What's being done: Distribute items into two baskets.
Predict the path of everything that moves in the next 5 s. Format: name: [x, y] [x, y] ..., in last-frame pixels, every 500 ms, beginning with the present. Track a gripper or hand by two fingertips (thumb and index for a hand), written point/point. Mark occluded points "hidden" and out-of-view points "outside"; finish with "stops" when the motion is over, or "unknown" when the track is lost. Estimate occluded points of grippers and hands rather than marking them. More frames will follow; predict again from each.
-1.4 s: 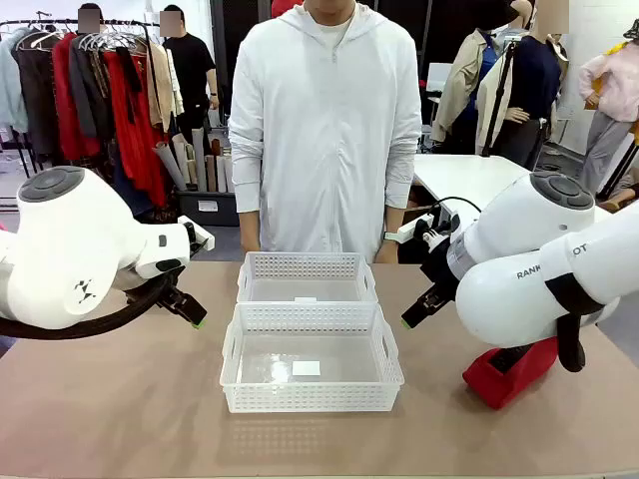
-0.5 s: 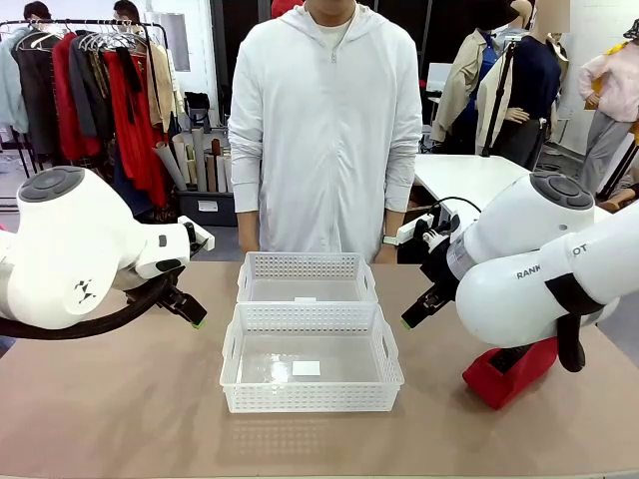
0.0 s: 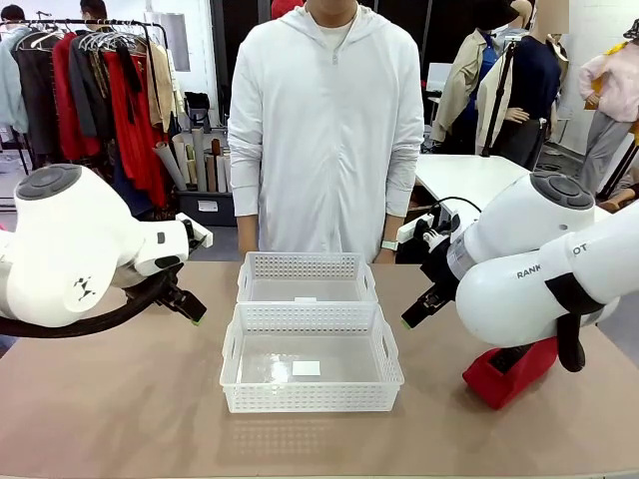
hand on the left: [258, 275]/[252, 286] [258, 276]/[252, 287] [258, 277]/[252, 288] [260, 276]/[254, 287] [267, 269]/[261, 282] [276, 264]/[270, 278] [277, 263]/[271, 277] [256, 267]/[249, 281] [246, 272]/[239, 285] stops
hand on the right: [370, 282]/[374, 294] [373, 283]/[377, 295] [376, 284]/[380, 296] [378, 280]/[381, 291] [373, 255]/[372, 261] [402, 246]/[413, 254] [453, 271]/[493, 288] [450, 286]/[496, 305] [445, 278]/[489, 295] [449, 278]/[495, 293] [453, 279]/[499, 294]
robot's left gripper: [199, 323]/[165, 303] [188, 295]/[153, 281] [136, 259]/[107, 256] [66, 235]/[43, 235] outside outside outside outside stops
robot's right gripper: [436, 301]/[406, 323] [453, 283]/[422, 300] [500, 248]/[470, 254] [544, 240]/[517, 238] [592, 238]/[576, 237] [609, 251]/[601, 253] [610, 245]/[606, 247] stops

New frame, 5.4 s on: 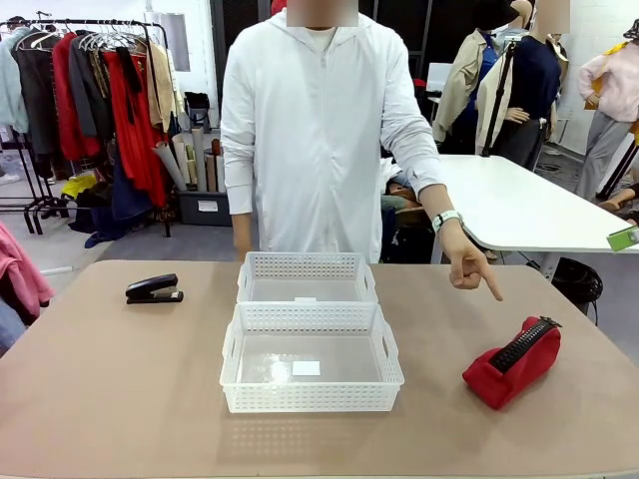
hand on the left: [253, 273]/[246, 286] [264, 272]/[258, 285] stops
hand on the right: [456, 283]/[501, 299] [458, 288]/[503, 306] [456, 290]/[499, 308] [454, 290]/[497, 308] [455, 290]/[498, 308] [458, 290]/[503, 308] [459, 289]/[503, 307] [412, 253]/[417, 270] [392, 256]/[390, 271] [381, 271]/[383, 284] [374, 279]/[378, 291]
robot's right gripper: [613, 244]/[610, 244] [602, 253]/[583, 246] [585, 299]/[542, 284] [575, 321]/[520, 299] [578, 330]/[519, 309] [571, 328]/[515, 306] [561, 340]/[508, 317] [554, 357]/[502, 333] [547, 369]/[496, 345] [542, 374]/[491, 350] [542, 374]/[491, 350]

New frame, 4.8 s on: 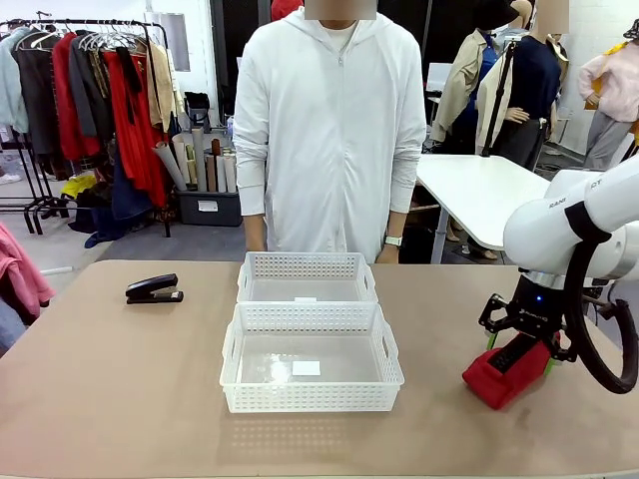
red zippered pencil pouch: [513, 363] [513, 363] [512, 363] [512, 363] [512, 363] [518, 360] [532, 331] [549, 296] [563, 267] [565, 262] [566, 260]
hand on the left: [266, 275]/[260, 288] [265, 275]/[259, 288] [265, 275]/[259, 288] [265, 275]/[259, 288] [265, 275]/[259, 288] [267, 275]/[261, 288] [267, 275]/[261, 288] [267, 275]/[261, 288] [267, 274]/[262, 287] [272, 269]/[267, 282] [296, 244]/[308, 246]
robot's right gripper: [542, 374]/[491, 350] [539, 374]/[492, 352] [524, 369]/[503, 359] [514, 364]/[511, 362] [514, 364]/[511, 362] [518, 361]/[514, 359] [552, 305]/[548, 305] [547, 285]/[545, 286] [562, 267]/[561, 268] stops

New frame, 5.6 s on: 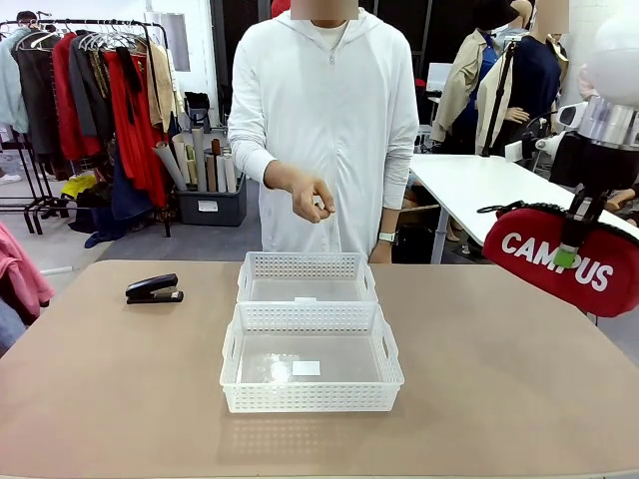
red zippered pencil pouch: [566, 259] [566, 259] [566, 259] [548, 270] [526, 283] [510, 300] [490, 315] [462, 323] [441, 325] [444, 323] [529, 321]
hand on the left: [316, 222]/[332, 212] [315, 233]/[328, 221] [313, 240]/[325, 226] [314, 243]/[326, 229] [316, 245]/[326, 232] [316, 249]/[328, 234] [316, 251]/[329, 237] [318, 249]/[329, 237] [338, 221]/[340, 202] [406, 120]/[379, 64] [398, 113]/[372, 60]
robot's right gripper: [563, 264]/[562, 265] [563, 264]/[562, 265] [563, 264]/[562, 265] [548, 268]/[547, 269] [520, 286]/[520, 289] [503, 305]/[504, 308] [485, 320]/[486, 323] [458, 328]/[460, 331] [437, 329]/[439, 333] [425, 328]/[426, 331] [543, 323]/[545, 327]

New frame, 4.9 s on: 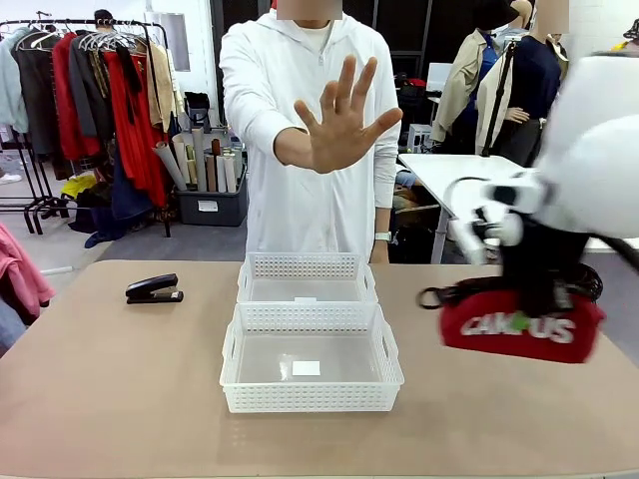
red zippered pencil pouch: [520, 320] [562, 321] [562, 321] [562, 321] [562, 321] [562, 321] [561, 320] [548, 311] [509, 287] [469, 262] [433, 251]
hand on the left: [400, 113]/[373, 59] [387, 115]/[365, 65] [389, 120]/[370, 71] [374, 118]/[359, 80] [329, 145]/[319, 137] [303, 218]/[294, 242] [301, 225]/[292, 249] [298, 227]/[289, 250] [300, 225]/[290, 249] [305, 222]/[295, 246] [307, 219]/[297, 242]
robot's right gripper: [517, 324]/[519, 327] [558, 324]/[560, 327] [557, 324]/[560, 328] [557, 324]/[560, 328] [557, 324]/[560, 328] [557, 324]/[560, 328] [557, 324]/[560, 328] [545, 314]/[547, 317] [503, 291]/[505, 294] [464, 262]/[466, 265] [431, 252]/[432, 255]

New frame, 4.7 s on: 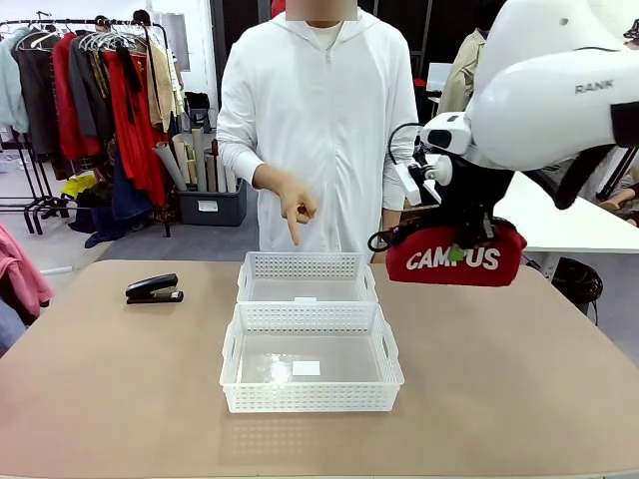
red zippered pencil pouch: [454, 252] [418, 250] [382, 248] [357, 252] [338, 258] [320, 265] [315, 267] [315, 269] [318, 274] [313, 278] [309, 281]
hand on the left: [307, 221]/[297, 244] [307, 217]/[297, 241] [308, 214]/[297, 237] [308, 213]/[297, 236] [307, 213]/[297, 236] [307, 213]/[297, 236] [284, 242]/[277, 260] [269, 266]/[263, 279] stops
robot's right gripper: [452, 256]/[453, 259] [416, 248]/[417, 251] [379, 248]/[380, 251] [346, 251]/[347, 253] [328, 254]/[329, 256] [317, 265]/[318, 267] [314, 268]/[315, 270] [315, 270]/[316, 272] [318, 277]/[319, 279] [314, 280]/[315, 282] [309, 282]/[310, 284]

